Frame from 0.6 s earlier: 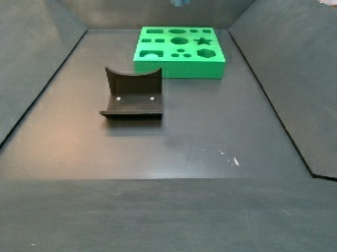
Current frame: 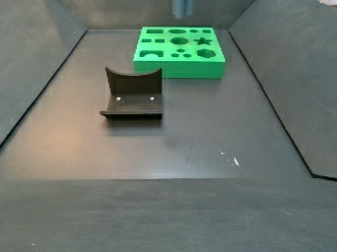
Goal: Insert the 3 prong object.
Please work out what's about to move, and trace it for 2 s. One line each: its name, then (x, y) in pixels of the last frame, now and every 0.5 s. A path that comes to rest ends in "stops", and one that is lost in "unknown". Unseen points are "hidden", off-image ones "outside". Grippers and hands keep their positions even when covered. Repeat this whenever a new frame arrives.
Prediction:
blue three-prong peg: (182, 8) (184, 15) (185, 22) (183, 26) (181, 27)

